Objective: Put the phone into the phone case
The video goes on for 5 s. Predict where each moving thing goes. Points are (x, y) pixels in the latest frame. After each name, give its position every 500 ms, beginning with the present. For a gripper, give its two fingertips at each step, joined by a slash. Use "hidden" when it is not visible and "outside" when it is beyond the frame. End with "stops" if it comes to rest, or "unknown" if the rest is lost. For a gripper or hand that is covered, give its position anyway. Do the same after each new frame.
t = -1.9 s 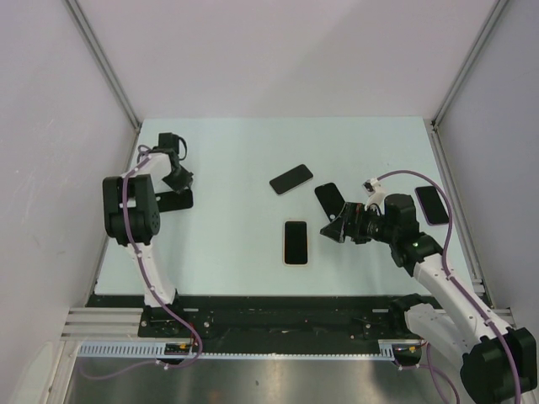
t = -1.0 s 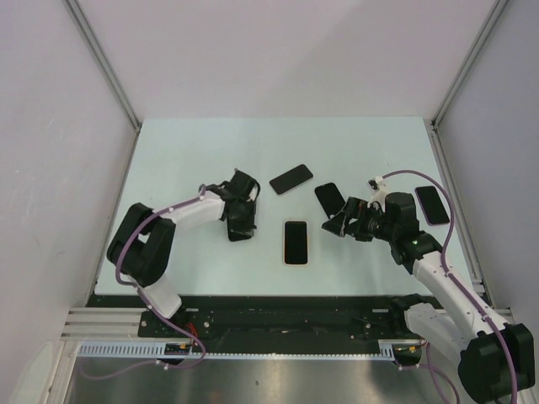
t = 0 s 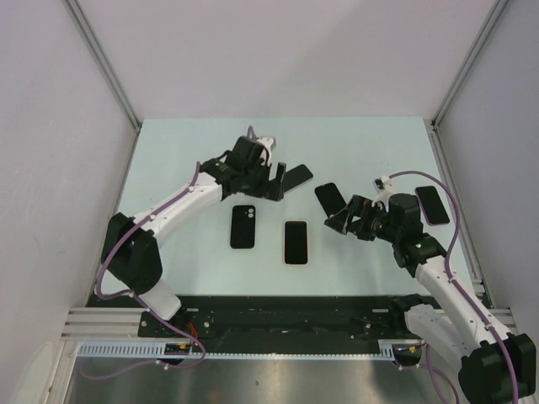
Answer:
black phone with silver edge: (291, 179) (291, 179) (291, 179) (291, 180) (289, 184) (286, 195) (287, 196) (288, 197) (289, 199) (285, 200) (277, 207)
robot's left gripper: (256, 191)/(282, 197) (277, 170)/(299, 182) (278, 177)/(298, 189) (275, 177)/(295, 189) (274, 185)/(291, 194) (273, 199)/(290, 204) (274, 202)/(291, 204) (277, 204)/(292, 205) (274, 206)/(293, 207) (238, 195)/(259, 193) (224, 221)/(237, 218)
robot's right gripper: (326, 221)/(345, 226) (329, 220)/(347, 224) (331, 220)/(349, 224) (333, 218)/(352, 223) (330, 216)/(348, 222) (315, 204)/(331, 214) (299, 193)/(307, 203) (292, 194)/(298, 203) (293, 198)/(293, 198) (292, 196)/(292, 196) (277, 207)/(277, 207)

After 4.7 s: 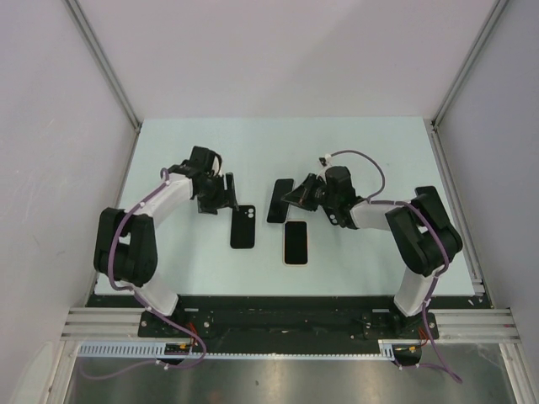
black phone case: (243, 226) (243, 227) (251, 234) (253, 237) (253, 237) (255, 236) stops
black phone with silver edge: (280, 201) (276, 210) (280, 213) (275, 221) (265, 229) (259, 230) (258, 231) (262, 230) (259, 232) stops
robot's left gripper: (219, 212)/(238, 209) (227, 226)/(237, 224) (238, 232)/(238, 232) (238, 244)/(246, 242) (235, 238)/(235, 238) (241, 236)/(241, 236) (243, 236)/(243, 236) (243, 235)/(243, 235) (245, 234)/(245, 234) (245, 235)/(245, 235) (240, 243)/(244, 242)
robot's right gripper: (284, 199)/(284, 199) (279, 206)/(279, 206) (285, 210)/(285, 210) (280, 217)/(280, 217) (270, 230)/(270, 230) (262, 227)/(262, 227) (260, 227)/(260, 227) (264, 227)/(264, 227) (260, 230)/(260, 230) stops

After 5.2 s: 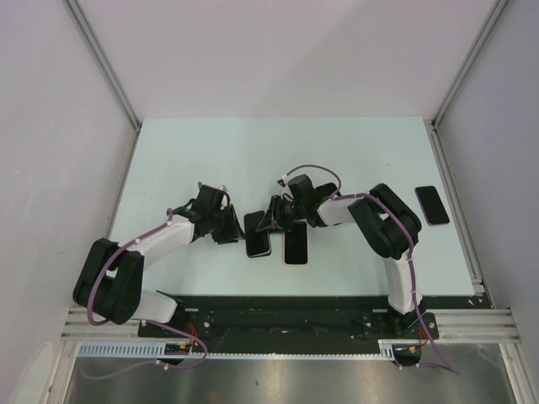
robot's left gripper: (238, 240)/(245, 237) (239, 237)/(249, 233) (246, 234)/(255, 231) (250, 231)/(258, 228) stops
robot's right gripper: (257, 230)/(261, 232) (262, 226)/(271, 229) (264, 225)/(275, 228) (265, 224)/(276, 227) (264, 225)/(276, 227) (264, 226)/(276, 227) (263, 226)/(277, 227) (264, 225)/(277, 226) (271, 219)/(286, 220) (264, 226)/(277, 227) (265, 221)/(275, 226)

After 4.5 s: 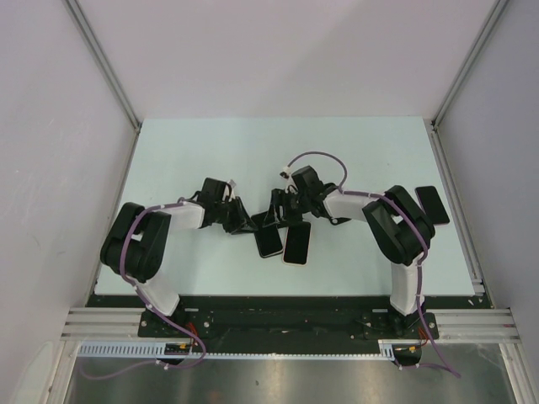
black phone case: (267, 235) (267, 234) (267, 234) (267, 234) (267, 234) (267, 234) (268, 235) (269, 219) (269, 207) stops
black phone with silver edge: (267, 234) (267, 234) (266, 233) (266, 233) (265, 233) (266, 233) (267, 234) (268, 218) (268, 207) stops
robot's left gripper: (254, 231)/(257, 229) (254, 231)/(257, 230) (255, 231)/(257, 230) (255, 232)/(258, 230) (255, 233)/(258, 231) (255, 236)/(261, 232) (257, 237)/(262, 233) (250, 237)/(264, 228) (258, 221)/(268, 215) (267, 219)/(267, 219) (267, 218)/(267, 218)
robot's right gripper: (264, 226)/(276, 227) (265, 221)/(274, 225) (266, 222)/(271, 226) (269, 224)/(271, 225) (269, 224)/(271, 225) (269, 224)/(269, 224) (268, 225)/(272, 227) (270, 224)/(270, 224) (272, 195)/(272, 195) (276, 201)/(276, 205) (282, 219)/(282, 228)

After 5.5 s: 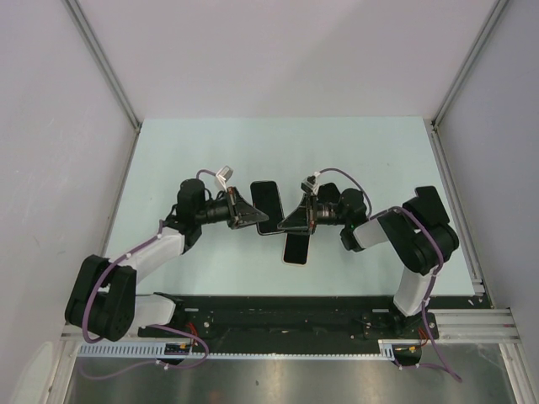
black phone case: (268, 208) (271, 211) (278, 223) (285, 231) (288, 227) (289, 227) (291, 221) (277, 202) (267, 205) (265, 227) (261, 232)
black phone with silver edge: (268, 208) (271, 211) (278, 223) (285, 231) (288, 227) (289, 227) (291, 221) (277, 202) (267, 205) (265, 227) (261, 232)
robot's left gripper: (267, 217)/(267, 217) (267, 218)/(268, 217) (276, 237)/(276, 237) (280, 242)/(280, 242) (283, 238)/(283, 238) (285, 238)/(285, 238) (286, 230)/(287, 230) (273, 216)/(274, 216) (265, 211)/(266, 211) (262, 238)/(263, 237) (242, 233)/(259, 229)
robot's right gripper: (277, 226)/(277, 227) (280, 221)/(280, 226) (294, 206)/(300, 203) (296, 212)/(299, 210) (303, 207)/(303, 207) (299, 212)/(302, 212) (297, 213)/(297, 213) (307, 210)/(315, 211) (315, 213)/(329, 217) (319, 216)/(335, 219) (335, 189)/(358, 198)

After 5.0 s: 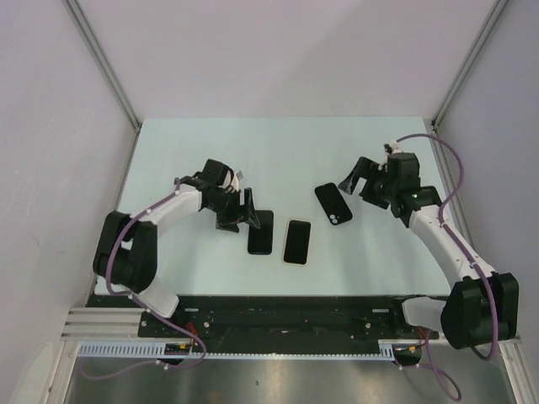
phone with purple edge: (432, 205) (432, 205) (432, 205) (432, 205) (431, 205) (425, 202) (413, 191) (408, 180) stops
robot's left gripper: (240, 230)/(259, 226) (221, 211)/(246, 210) (220, 213)/(246, 212) (217, 212)/(243, 212) (216, 212)/(242, 211) (216, 212)/(242, 211) (215, 211)/(242, 210) (213, 209)/(239, 209) (208, 206)/(235, 205) stops
robot's right gripper: (341, 186)/(364, 196) (434, 163)/(456, 180) (457, 189)/(457, 189) (456, 198)/(456, 198) (448, 208)/(448, 208) (442, 211)/(442, 211) (409, 203)/(409, 203) (395, 188)/(397, 188) (420, 160)/(420, 160) (423, 157)/(423, 157) (423, 166)/(423, 166)

